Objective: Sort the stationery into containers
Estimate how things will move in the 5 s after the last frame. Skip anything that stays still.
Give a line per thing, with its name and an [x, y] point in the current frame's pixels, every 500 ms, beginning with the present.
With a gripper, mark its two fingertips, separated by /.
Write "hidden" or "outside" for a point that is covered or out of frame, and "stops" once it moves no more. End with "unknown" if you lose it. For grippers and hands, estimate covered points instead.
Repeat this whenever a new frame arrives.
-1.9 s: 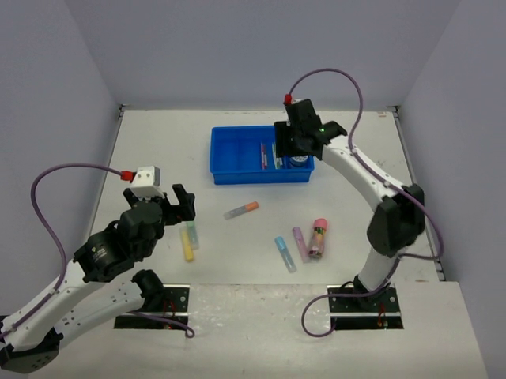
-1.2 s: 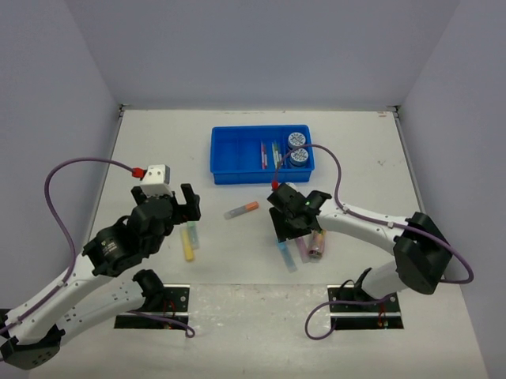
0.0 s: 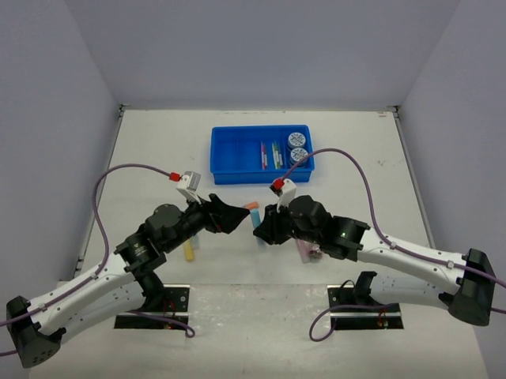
blue highlighter: [258, 227] [255, 228] hidden [238, 146] [245, 144] [252, 153] [256, 157] [256, 157] [256, 157] [256, 157] hidden
purple highlighter: [301, 245] [301, 245] [301, 245] [301, 245] [301, 245] [301, 245] [300, 245] [292, 248] [289, 234] [286, 216] [281, 187]
robot's left gripper: [230, 206]/[248, 210] [255, 209]/[257, 209] [248, 159]/[251, 159] [234, 130]/[238, 130] [243, 125]/[246, 125] [249, 136]/[254, 136] [245, 131]/[268, 130] [229, 151]/[255, 153] [259, 197]/[271, 205] [282, 213]/[285, 218] [287, 210]/[288, 212]
robot's right gripper: [255, 231]/[260, 228] [252, 226]/[257, 223] [263, 219]/[290, 211] [284, 228]/[312, 224] [286, 230]/[312, 225] [289, 232]/[307, 228] [289, 237]/[301, 235] [286, 239]/[291, 238] [284, 209]/[289, 209] [285, 199]/[289, 199] [280, 197]/[295, 197]

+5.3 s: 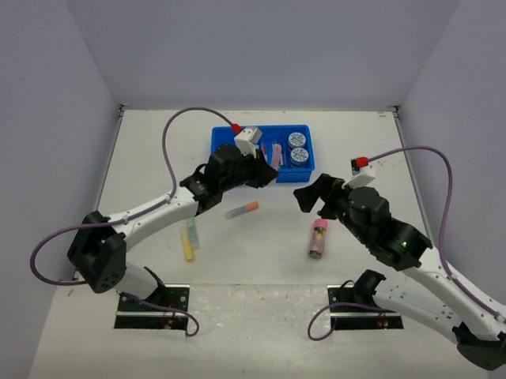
purple highlighter: [275, 163] [255, 158] [245, 157] [243, 157] [243, 157] [243, 157] hidden [243, 157] stops
orange highlighter: [241, 210] [241, 210] [241, 210] [241, 210] [240, 208] [242, 210] [251, 163] [248, 142] [251, 157] stops
robot's left gripper: [274, 172]/[277, 173] [247, 144]/[249, 144] [240, 145]/[256, 146] [228, 189]/[243, 200] [234, 199]/[245, 208] [242, 207]/[245, 210] [250, 158]/[254, 161] [247, 137]/[251, 137] [244, 144]/[258, 143] [192, 166]/[218, 156] [183, 212]/[198, 206]
robot's right gripper: [295, 190]/[321, 194] [299, 193]/[326, 196] [295, 196]/[323, 197] [297, 196]/[326, 195] [292, 200]/[320, 197] [291, 199]/[319, 195] [301, 193]/[329, 192] [302, 192]/[330, 192] [300, 193]/[328, 193] stops

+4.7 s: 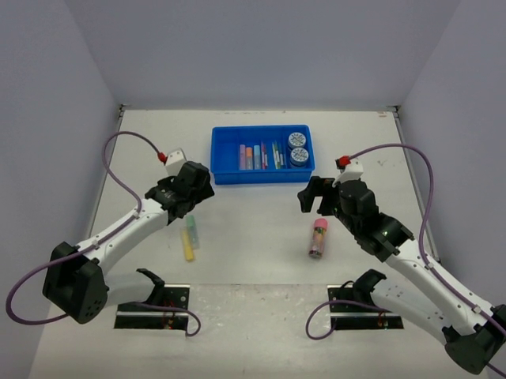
green highlighter: [192, 232] [193, 232] [195, 232] [200, 227] [228, 182] [252, 146] [252, 156] stops
yellow highlighter: [187, 244] [187, 244] [187, 244] [187, 244] [187, 244] [187, 244] [187, 244] [187, 244] [187, 244] [191, 240] [218, 194]
robot's left gripper: [181, 197]/[204, 187] [185, 216]/[199, 212] [190, 222]/[199, 219] [196, 218]/[200, 217] [233, 144]/[237, 144] [250, 131]/[254, 131] [234, 133]/[258, 132] [177, 196]/[203, 184] [174, 244]/[199, 234] [191, 241]/[192, 240] [212, 189]/[216, 188]

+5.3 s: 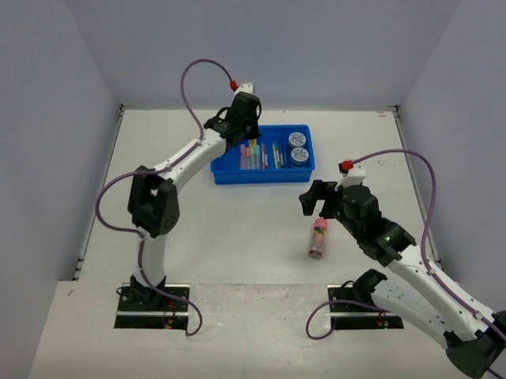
yellow highlighter: [253, 134] [246, 156] [242, 156] stops
pink-capped clear tube: [318, 238] [318, 238] [318, 238] [317, 238] [304, 231] [276, 215] [270, 216] [273, 211] [237, 150] [219, 145] [218, 149]
robot's left gripper: [251, 131]/[255, 131] [240, 153]/[254, 153] [238, 127]/[263, 127] [218, 154]/[244, 155] [233, 189]/[254, 193] [265, 205]/[269, 217] [275, 210]/[275, 216] [277, 206]/[279, 210] [235, 144]/[244, 143] [213, 138]/[224, 137] [215, 145]/[225, 146]
robot's right gripper: [301, 196]/[328, 195] [300, 198]/[327, 197] [299, 218]/[326, 221] [302, 241]/[326, 245] [296, 241]/[310, 241] [267, 227]/[274, 220] [263, 231]/[267, 222] [263, 229]/[268, 219] [282, 216]/[304, 207] [287, 216]/[311, 209] [287, 217]/[311, 210]

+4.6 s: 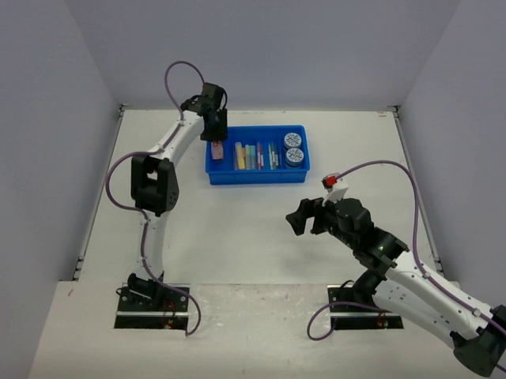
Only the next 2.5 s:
pink-capped clear tube: [217, 145] [218, 149] [222, 153] [226, 156] stops
robot's left gripper: [214, 140]/[224, 140] [215, 145]/[225, 146] [219, 143]/[238, 145] [197, 134]/[222, 134] [150, 162]/[183, 158] [140, 199]/[171, 193]
robot's right gripper: [287, 216]/[311, 209] [286, 217]/[311, 209] [286, 217]/[310, 210] [286, 216]/[310, 209] [318, 185]/[349, 185] [354, 187]/[386, 195]

